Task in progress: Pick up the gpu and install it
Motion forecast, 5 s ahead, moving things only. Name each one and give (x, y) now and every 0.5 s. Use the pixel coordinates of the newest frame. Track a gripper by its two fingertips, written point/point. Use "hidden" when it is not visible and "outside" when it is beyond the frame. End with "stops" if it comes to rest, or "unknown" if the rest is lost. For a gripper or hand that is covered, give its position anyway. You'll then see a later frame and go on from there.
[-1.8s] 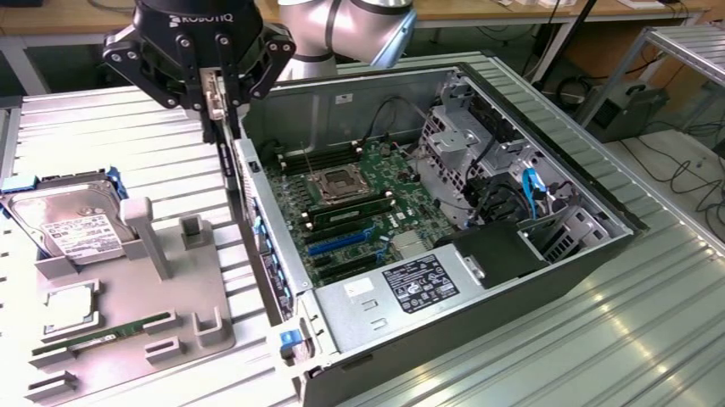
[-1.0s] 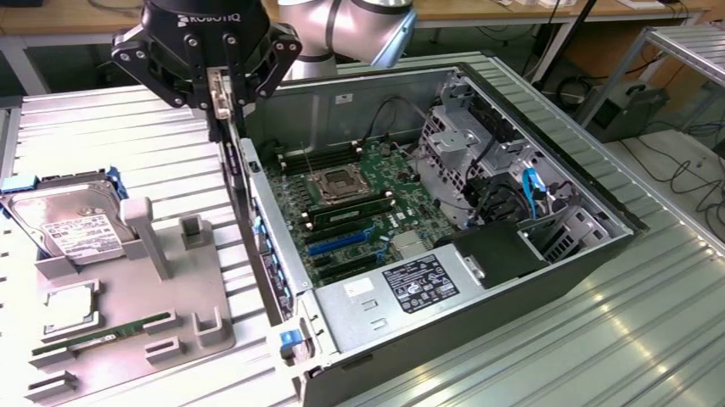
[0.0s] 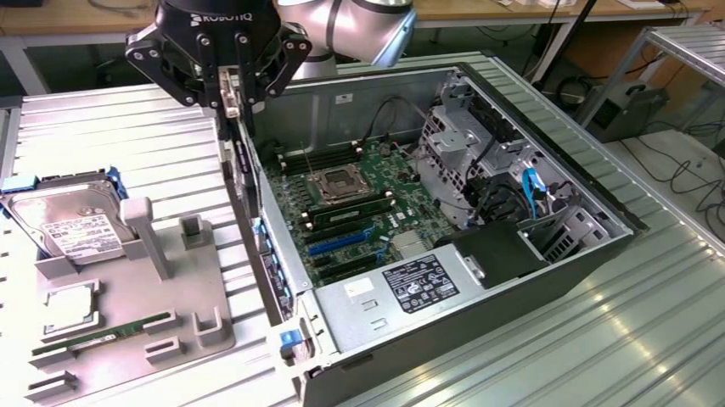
graphics card: (244, 155) (248, 153) (253, 152) (258, 151) (263, 151) (268, 150) (274, 148) (279, 147) (285, 147) (290, 146) (296, 146)
gripper: (248, 128)/(230, 130) (253, 127)/(234, 130) (257, 127)/(239, 129) (262, 126)/(244, 128) (267, 125)/(249, 127) (272, 124)/(254, 127) (277, 123)/(259, 126) (282, 123)/(264, 125) (289, 122)/(272, 124) (293, 121)/(276, 123) (297, 120)/(280, 123)

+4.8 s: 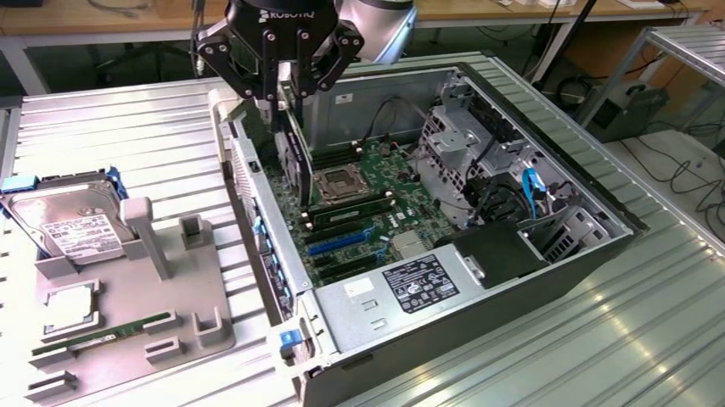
graphics card: (293, 146) (299, 145) (305, 144) (310, 144) (314, 142) (319, 142) (323, 141) (327, 141) (332, 140) (336, 140) (342, 139)
gripper: (296, 121)/(279, 123) (301, 120)/(284, 122) (306, 119)/(289, 121) (310, 118)/(294, 120) (314, 118)/(297, 120) (318, 117)/(301, 119) (322, 117)/(306, 119) (326, 116)/(310, 118) (330, 115)/(314, 117) (336, 114)/(320, 116) (341, 114)/(325, 116)

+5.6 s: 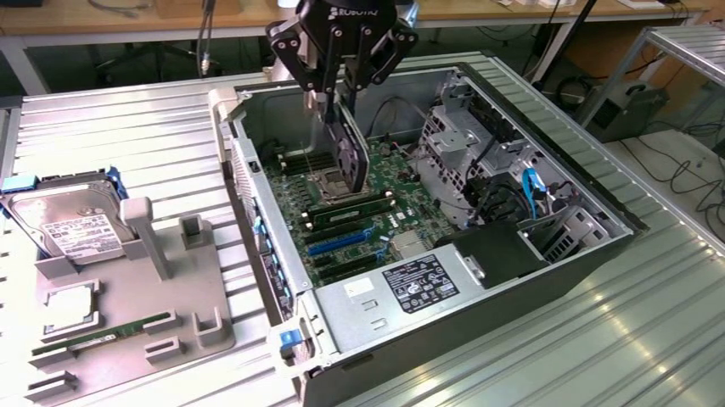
graphics card: (348, 138) (350, 138) (352, 138) (355, 138) (357, 139) (359, 140) (360, 141) (361, 142) (364, 144) (366, 145) (369, 146)
gripper: (346, 113)/(330, 115) (349, 114)/(333, 116) (351, 115)/(335, 116) (353, 115)/(338, 117) (355, 116)/(340, 118) (356, 117)/(341, 119) (357, 119)/(343, 120) (359, 120)/(344, 122) (361, 121)/(346, 123) (364, 122)/(349, 124) (367, 123)/(352, 125)

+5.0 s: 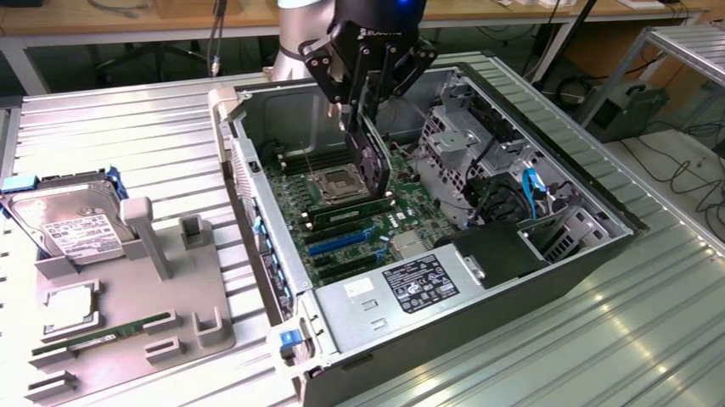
graphics card: (369, 146) (372, 146) (375, 146) (378, 146) (381, 146) (384, 146) (387, 146) (390, 146) (393, 146) stops
gripper: (367, 123)/(352, 125) (370, 124)/(355, 125) (373, 124)/(359, 126) (376, 124)/(362, 126) (379, 124)/(365, 126) (381, 125)/(368, 126) (384, 125)/(371, 127) (387, 125)/(374, 127) (390, 125)/(377, 127) stops

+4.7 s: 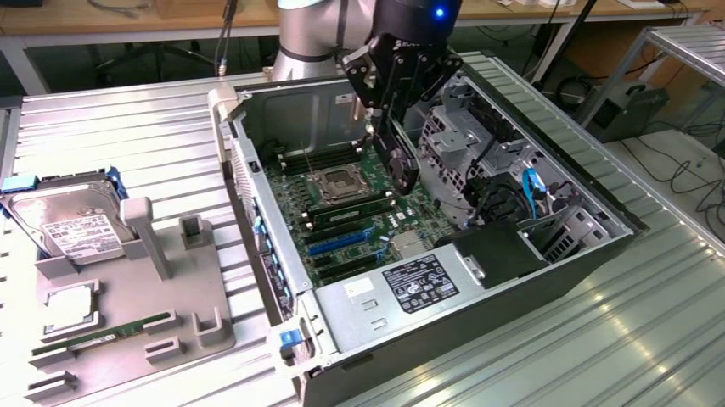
graphics card: (397, 146) (398, 146) (400, 146) (402, 146) (404, 146) (406, 146) (408, 147) stops
gripper: (393, 126)/(380, 128) (395, 126)/(382, 128) (397, 127)/(384, 129) (399, 127)/(386, 129) (401, 128)/(389, 130) (403, 129)/(391, 130) (405, 129)/(392, 131) (406, 130)/(394, 131) stops

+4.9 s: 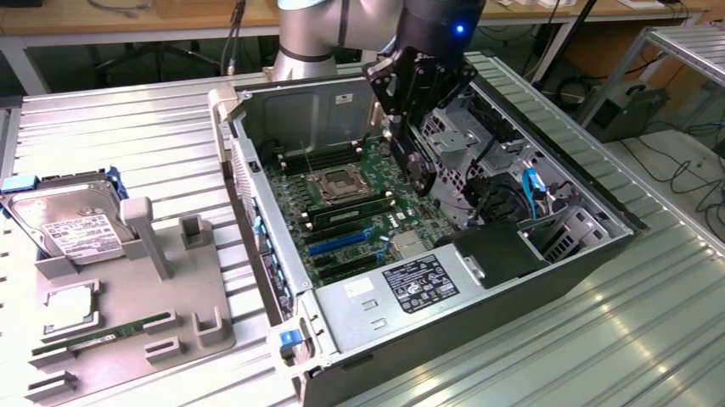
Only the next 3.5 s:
graphics card: (412, 149) (412, 152) (411, 154) (410, 157) (409, 159) (408, 162) stops
gripper: (410, 131)/(398, 133) (409, 134)/(397, 136) (408, 137)/(397, 139) (408, 139)/(396, 141) (407, 141)/(395, 143) (406, 143)/(395, 145) stops

